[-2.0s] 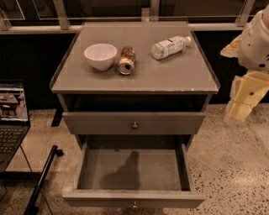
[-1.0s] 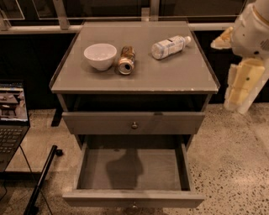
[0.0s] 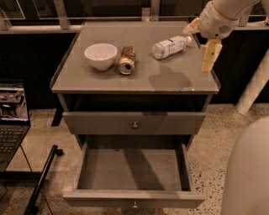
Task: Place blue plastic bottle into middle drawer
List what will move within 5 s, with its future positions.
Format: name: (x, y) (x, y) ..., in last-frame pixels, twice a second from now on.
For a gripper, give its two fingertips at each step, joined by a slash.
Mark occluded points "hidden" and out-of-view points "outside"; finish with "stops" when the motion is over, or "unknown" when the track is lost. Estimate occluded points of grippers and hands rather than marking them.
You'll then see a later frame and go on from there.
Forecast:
robot gripper with yellow fingers: (183, 31)/(204, 75) (185, 29)/(205, 74) (187, 31)/(205, 77) (180, 31)/(197, 74) (172, 30)/(189, 72) (168, 29)/(184, 70) (171, 27)/(185, 69) (171, 28)/(185, 69) (170, 31)/(184, 71) (165, 33)/(180, 74) (161, 35)/(178, 76)

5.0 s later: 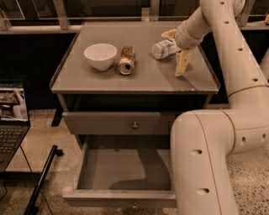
clear plastic bottle with blue label: (170, 47) (171, 52) (172, 53) (172, 53) (172, 53) (172, 53) (172, 53) (172, 53) (172, 52) stops
robot gripper with yellow fingers: (161, 35)/(178, 76) (159, 18)/(178, 62) (158, 12)/(178, 58) (154, 19)/(175, 61) (153, 29)/(172, 69) (157, 34)/(175, 72) (157, 39)/(176, 75) (157, 44)/(175, 74) (158, 47)/(170, 69) (158, 49)/(166, 67) (156, 49)/(164, 67)

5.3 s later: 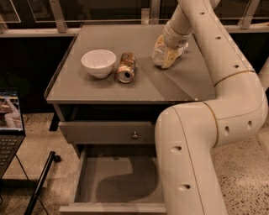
clear plastic bottle with blue label: (169, 52) (169, 53) (170, 54) (170, 49) (167, 54) (163, 58) (159, 61) (159, 74) (163, 92) (167, 106) (174, 130)
robot gripper with yellow fingers: (155, 50)/(163, 68) (154, 50)/(164, 68) (156, 50)/(168, 70) (154, 43)/(168, 67) (150, 47)/(164, 73) (147, 47)/(159, 78) (143, 48)/(154, 83) (144, 57)/(150, 96) (150, 75)/(153, 113) (155, 89)/(156, 126) (163, 114)/(158, 148)

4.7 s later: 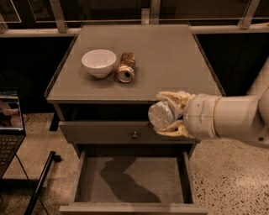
clear plastic bottle with blue label: (169, 112) (175, 135) (179, 151) (180, 155) (175, 160) (172, 164) (170, 166) (168, 165) (166, 163) (162, 159) (160, 158)
robot gripper with yellow fingers: (157, 96)/(157, 133) (165, 119)/(160, 152) (171, 136)/(163, 165) (173, 141)/(164, 168) (167, 148)/(160, 170) (165, 154)/(158, 174) (163, 156)/(157, 176) (161, 155)/(155, 174) (159, 154)/(154, 173) (155, 152)/(150, 169) (153, 151)/(149, 167)

